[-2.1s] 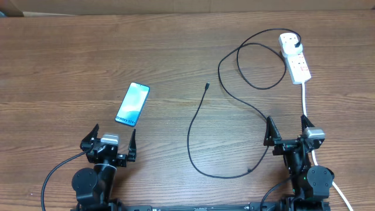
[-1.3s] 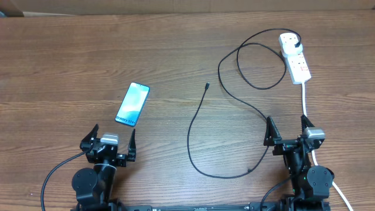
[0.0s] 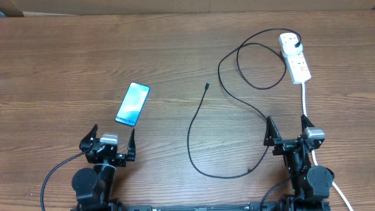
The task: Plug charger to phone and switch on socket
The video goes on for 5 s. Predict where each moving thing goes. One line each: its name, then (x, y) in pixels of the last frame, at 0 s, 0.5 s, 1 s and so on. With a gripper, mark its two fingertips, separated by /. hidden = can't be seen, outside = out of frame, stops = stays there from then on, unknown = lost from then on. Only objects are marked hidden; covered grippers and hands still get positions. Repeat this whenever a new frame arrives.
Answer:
robot's left gripper: (98, 126)/(130, 130) (97, 125)/(129, 128) (90, 109)/(125, 114) (96, 107)/(127, 110) (112, 94)/(138, 94) (115, 88)/(141, 94) (121, 97)/(145, 103) (121, 95)/(145, 102) (119, 99)/(143, 107) (119, 102)/(143, 107) (123, 108)/(143, 107)

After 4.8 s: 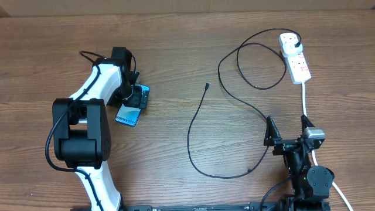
robot's left gripper: (119, 106)/(144, 108) (127, 110)/(146, 105) (126, 101)/(147, 98) (125, 102)/(146, 101) (125, 102)/(144, 101) (126, 102)/(143, 101) (126, 102)/(143, 101) (123, 102)/(146, 102) (123, 104)/(145, 103) (132, 86)/(132, 86) (125, 89)/(141, 89)

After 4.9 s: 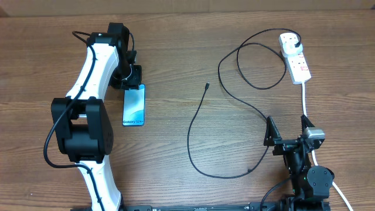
blue-screen smartphone: (134, 105) (134, 105) (134, 105) (134, 105) (134, 105) (134, 105) (134, 105) (132, 100) (131, 94) (131, 94) (129, 87)
robot's left gripper: (129, 89)/(137, 89) (133, 90)/(133, 90) (119, 93)/(146, 94) (120, 107)/(146, 107) (122, 104)/(145, 104) (126, 104)/(141, 104) (125, 105)/(141, 104) (123, 97)/(139, 96) (122, 92)/(138, 91) (122, 92)/(138, 91) (121, 86)/(137, 86)

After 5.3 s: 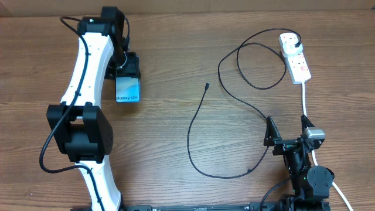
blue-screen smartphone: (128, 81) (134, 80) (152, 80) (172, 76) (185, 73) (185, 74) (176, 77) (168, 80) (156, 83) (162, 82) (164, 82)
robot's left gripper: (119, 80)/(135, 78) (125, 77)/(141, 71) (145, 85)/(159, 73) (167, 81)/(177, 65) (184, 79)/(192, 60) (185, 79)/(192, 60) (184, 79)/(192, 60) (170, 84)/(181, 68) (142, 88)/(152, 74) (155, 89)/(164, 73) (158, 90)/(166, 74)
robot's right gripper: (270, 118)/(301, 116) (270, 118)/(301, 116) (270, 118)/(301, 116) (271, 118)/(302, 116) (272, 117)/(302, 116) (266, 121)/(291, 121) (270, 106)/(298, 111) (256, 96)/(280, 104) (234, 83)/(252, 90) (198, 82)/(214, 89) (179, 86)/(190, 91)

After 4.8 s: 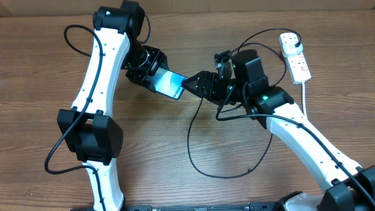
blue-screen smartphone: (165, 81) (163, 83) (163, 83) (163, 83) (163, 84) (163, 84) (163, 96) (162, 95) (164, 94) (187, 68) (191, 55)
robot's left gripper: (156, 89)/(165, 74) (159, 90)/(167, 75) (158, 91)/(167, 76) (159, 91)/(168, 76) (159, 92)/(168, 77) (159, 92)/(168, 77) (162, 89)/(167, 81) (164, 86)/(165, 84) (159, 85)/(163, 78) (167, 65)/(182, 52) (179, 54)/(193, 36)
robot's right gripper: (183, 85)/(195, 91) (171, 87)/(181, 92) (166, 87)/(173, 91) (167, 88)/(172, 91) (167, 86)/(171, 88) (168, 86)/(170, 87) (168, 88)/(170, 88) (169, 87)/(170, 88) (172, 86)/(172, 86) (199, 62)/(199, 62) (209, 39)/(209, 39)

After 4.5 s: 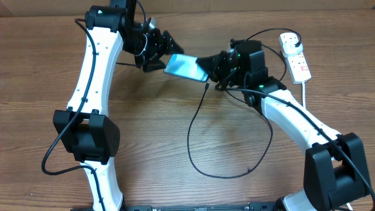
blue-screen smartphone: (187, 68) (191, 55) (194, 42) (197, 33) (197, 29) (197, 25) (196, 21) (193, 20) (168, 22) (156, 29) (144, 36)
robot's left gripper: (167, 65)/(182, 52) (179, 54)/(193, 36) (186, 39)/(198, 20) (193, 33)/(199, 24) (192, 27)/(194, 24) (194, 22)/(194, 22) (195, 15)/(195, 15) (187, 13)/(187, 13) (168, 16)/(168, 16) (162, 33)/(162, 33) (144, 30)/(144, 30)
robot's right gripper: (199, 62)/(199, 62) (209, 39)/(209, 39) (210, 33)/(210, 33) (207, 33)/(207, 33) (206, 32)/(206, 32) (207, 31)/(207, 31) (203, 26)/(201, 42) (219, 25)/(222, 48) (214, 73)/(231, 90) (215, 79)/(234, 83) (207, 80)/(216, 82)

